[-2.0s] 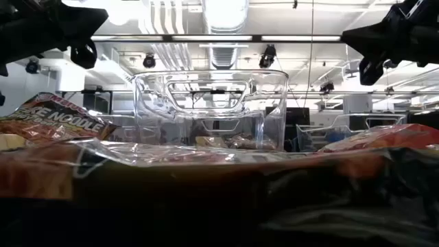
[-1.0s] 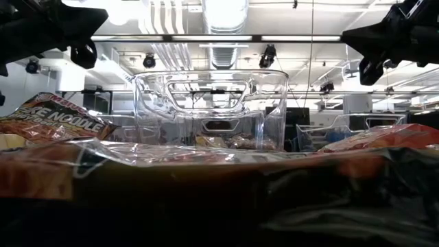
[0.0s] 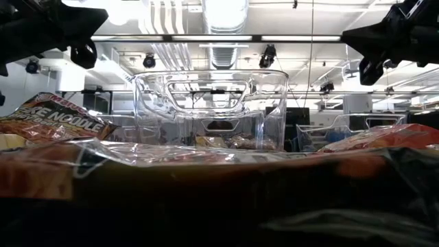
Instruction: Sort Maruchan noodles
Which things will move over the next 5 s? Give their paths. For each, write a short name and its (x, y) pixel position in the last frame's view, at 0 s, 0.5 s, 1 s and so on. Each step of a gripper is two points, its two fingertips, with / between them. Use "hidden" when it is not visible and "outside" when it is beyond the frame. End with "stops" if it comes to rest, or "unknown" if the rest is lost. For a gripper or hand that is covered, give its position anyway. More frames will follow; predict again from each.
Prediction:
robot's right gripper: (335, 61)/(335, 61) (335, 61)/(335, 61) (335, 61)/(335, 61) (335, 61)/(335, 61) (335, 61)/(335, 61) (331, 64)/(331, 64) (329, 45)/(329, 45) (317, 25)/(317, 25) (306, 12)/(306, 12) (298, 19)/(298, 19) (291, 31)/(291, 31)

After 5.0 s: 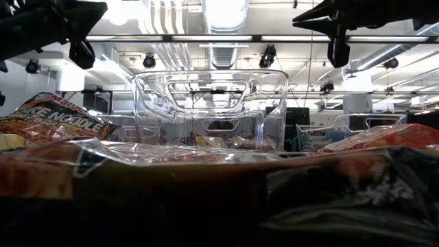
robot's left gripper: (110, 7)/(110, 7) outside outside (158, 8)/outside (167, 24)/(167, 7) (177, 13)/outside (188, 14)/outside (199, 19)/(200, 3) (227, 1)/outside (237, 14)/outside (248, 41)/(250, 31)
robot's right gripper: (291, 31)/(291, 31) (288, 23)/(289, 29) (314, 42)/(318, 52) (315, 61)/(321, 71) (327, 56)/(333, 65) (355, 68)/(363, 74) (376, 62)/(382, 66) (394, 77)/(400, 81) (393, 81)/(404, 90) (380, 111)/(394, 121) (382, 132)/(398, 140)

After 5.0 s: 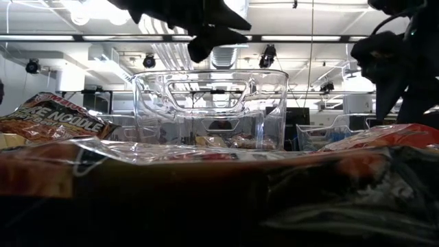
red noodle packet: (383, 142) (378, 143) (372, 145) (369, 145) (365, 147) (358, 149) stops
robot's left gripper: (248, 41)/(250, 31) (268, 57)/(271, 48) (294, 68)/(299, 62) (306, 90)/(309, 87) (311, 110)/(314, 106) (314, 119)/(317, 116) (312, 106)/(315, 102) (310, 76)/(313, 72) (265, 83)/(267, 80) (234, 99)/(235, 97) (221, 119)/(223, 115)
robot's right gripper: (382, 132)/(398, 140) (372, 141)/(388, 150) (361, 144)/(376, 153) (359, 144)/(374, 154) (353, 141)/(368, 151) (353, 140)/(368, 150) (350, 131)/(365, 143) (331, 121)/(345, 132) (306, 116)/(319, 126) (281, 145)/(294, 154) (267, 153)/(279, 162)

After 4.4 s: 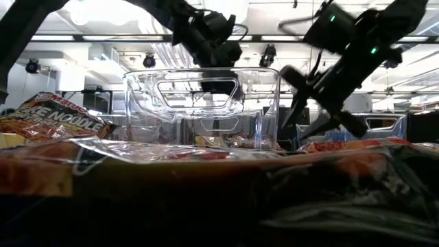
black Fire Noodle packet: (247, 143) (247, 143) (247, 143) (247, 143) (246, 143) (243, 143) (242, 143) (242, 143) (240, 142) (238, 141) (237, 140)
robot's left gripper: (237, 98)/(239, 95) (223, 113)/(225, 110) (220, 121)/(222, 116) (223, 126)/(225, 119) (222, 129)/(224, 122) (222, 130)/(223, 123) (221, 130)/(223, 123) (222, 129)/(224, 123) (222, 129)/(224, 123) (222, 131)/(225, 123) (219, 134)/(223, 126)
robot's right gripper: (282, 138)/(295, 147) (269, 153)/(281, 163) (260, 151)/(271, 160) (260, 151)/(272, 160) (249, 134)/(259, 144) (254, 138)/(265, 147) (249, 131)/(260, 141) (269, 149)/(283, 156) (276, 161)/(290, 167) stops

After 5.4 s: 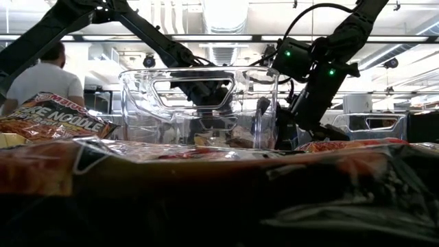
black Fire Noodle packet: (236, 139) (235, 139) (235, 139) (235, 138) (235, 137) (235, 136) (236, 136) (235, 136) (231, 130) (223, 115) (215, 101)
robot's left gripper: (228, 129)/(233, 120) (232, 131)/(236, 122) (228, 133)/(233, 124) (220, 136)/(225, 129) (228, 133)/(233, 124) (234, 134)/(239, 125) (237, 133)/(241, 126) (237, 132)/(241, 127) (236, 132)/(240, 127) (235, 119)/(238, 114) (212, 96)/(214, 91)
robot's right gripper: (277, 165)/(292, 171) (277, 165)/(291, 171) (276, 164)/(290, 170) (276, 164)/(290, 169) (276, 164)/(290, 169) (274, 163)/(288, 168) (274, 163)/(288, 168) (273, 160)/(287, 166) (280, 143)/(294, 149) (289, 137)/(303, 142) (289, 136)/(302, 141)

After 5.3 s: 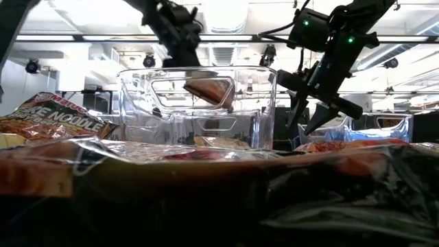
black Fire Noodle packet: (210, 92) (197, 80) (183, 68) (170, 56) (175, 54) (179, 52) (182, 51) (180, 54) (185, 48) (199, 29) (214, 17)
robot's left gripper: (196, 74)/(198, 70) (169, 60)/(172, 56) (156, 56)/(159, 51) (155, 46)/(158, 40) (161, 46)/(163, 40) (163, 48)/(166, 42) (168, 39)/(170, 33) (167, 43)/(169, 37) (168, 44)/(170, 35) (186, 26)/(186, 15) (202, 19)/(202, 7)
robot's right gripper: (289, 136)/(302, 141) (289, 135)/(302, 141) (289, 135)/(302, 141) (289, 135)/(302, 141) (289, 136)/(302, 141) (289, 136)/(302, 141) (281, 130)/(294, 136) (240, 79)/(248, 90) (229, 36)/(234, 52) (236, 7)/(239, 31) outside/(238, 25)

